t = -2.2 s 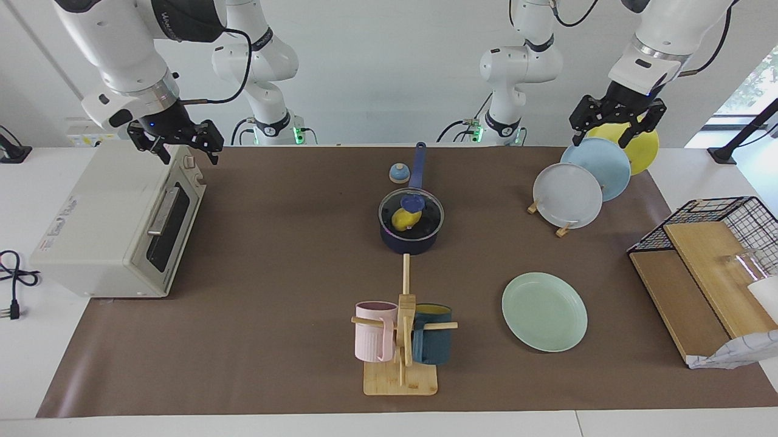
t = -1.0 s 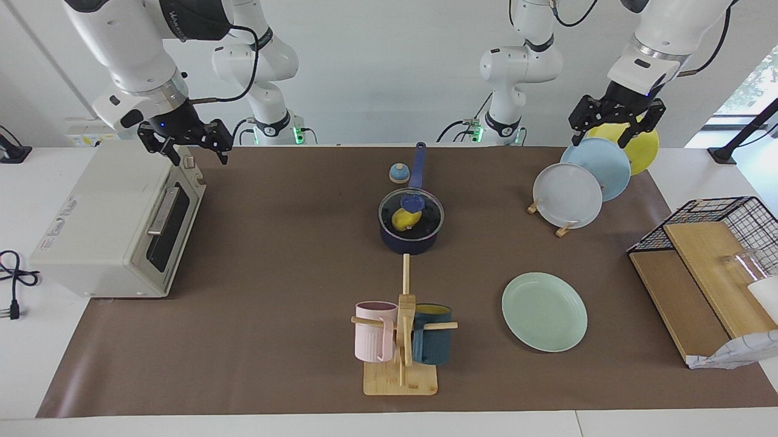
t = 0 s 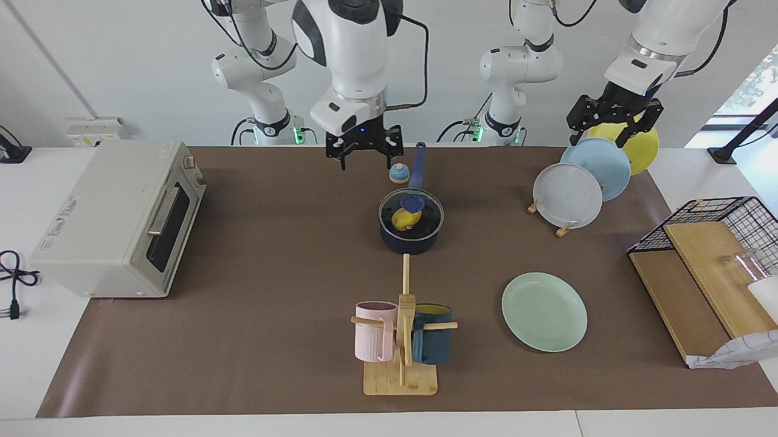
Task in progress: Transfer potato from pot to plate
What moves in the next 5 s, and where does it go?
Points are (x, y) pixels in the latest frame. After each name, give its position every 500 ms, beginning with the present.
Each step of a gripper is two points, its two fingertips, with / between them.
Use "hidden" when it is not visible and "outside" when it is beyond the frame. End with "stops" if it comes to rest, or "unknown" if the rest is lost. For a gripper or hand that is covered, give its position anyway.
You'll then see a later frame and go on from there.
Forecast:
glass lid with blue knob: (411, 214) (411, 214) (411, 214) (411, 214) (411, 214) (411, 214) (411, 214) (401, 217) (357, 235) (285, 261) (257, 267)
robot's left gripper: (576, 143)/(619, 144) (574, 141)/(617, 142) (574, 141)/(617, 142) (574, 141)/(617, 142) (570, 140)/(612, 142) (565, 140)/(607, 142) (567, 140)/(609, 142) (567, 140)/(610, 143) (547, 144)/(588, 147) (467, 170)/(506, 172) (399, 189)/(434, 190)
robot's right gripper: (347, 168)/(388, 167) (395, 185)/(433, 183) (400, 199)/(436, 197) (396, 204)/(430, 202) (399, 200)/(431, 197) (396, 204)/(429, 201) (400, 208)/(424, 205) (400, 207)/(423, 205) (347, 227)/(373, 223) (258, 256)/(285, 251) (230, 266)/(256, 261)

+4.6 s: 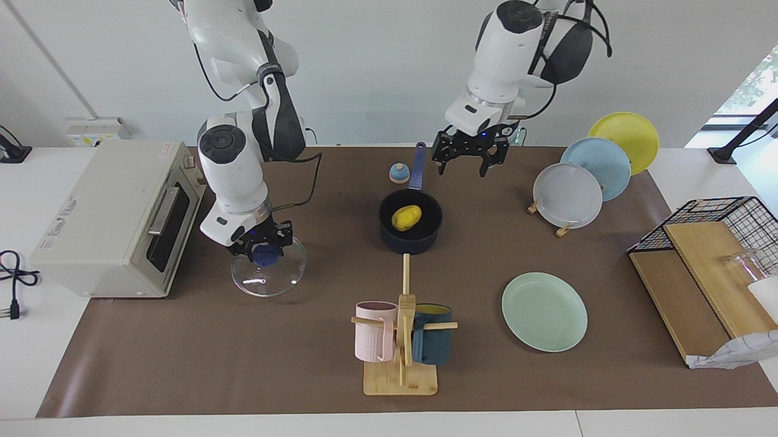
glass lid with blue knob: (269, 265) (254, 268) stops
yellow potato: (407, 217) (407, 217) (407, 217) (407, 217) (407, 217) (405, 217) (405, 217) (405, 218) (408, 220) (419, 219) (458, 227)
robot's left gripper: (447, 172)/(485, 174) (398, 193)/(431, 193) (398, 200)/(430, 199) (393, 205)/(424, 203) (390, 206)/(420, 204) (388, 208)/(418, 204) (391, 216)/(420, 210) (392, 216)/(419, 210) (395, 218)/(420, 212) (405, 216)/(430, 210) (424, 207)/(451, 202)
robot's right gripper: (252, 260)/(279, 255) (231, 266)/(256, 261) (233, 264)/(258, 259) (214, 252)/(252, 245) (183, 193)/(228, 190) (184, 180)/(229, 178) (179, 174)/(224, 173) (178, 176)/(222, 176) (174, 177)/(218, 177) (165, 176)/(208, 177) (168, 176)/(210, 177)

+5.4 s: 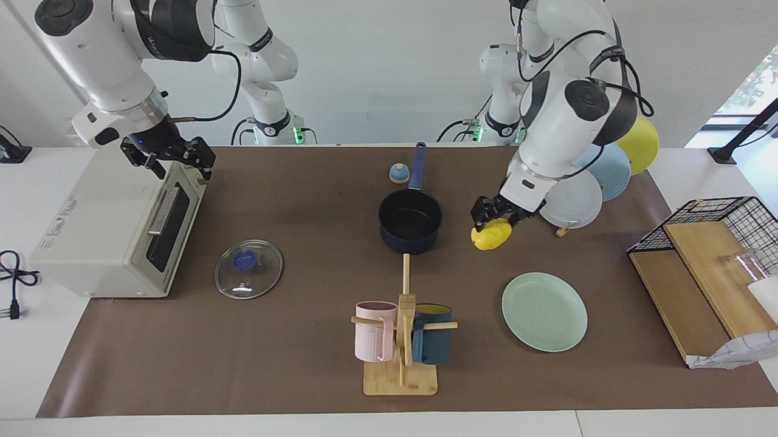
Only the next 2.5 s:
yellow potato: (491, 234) (534, 279) (539, 300) (541, 306) stops
robot's left gripper: (482, 230)/(511, 227) (528, 277)/(559, 283) (534, 287)/(563, 300) (538, 287)/(574, 302) (582, 243)/(626, 249) (597, 168)/(640, 169)

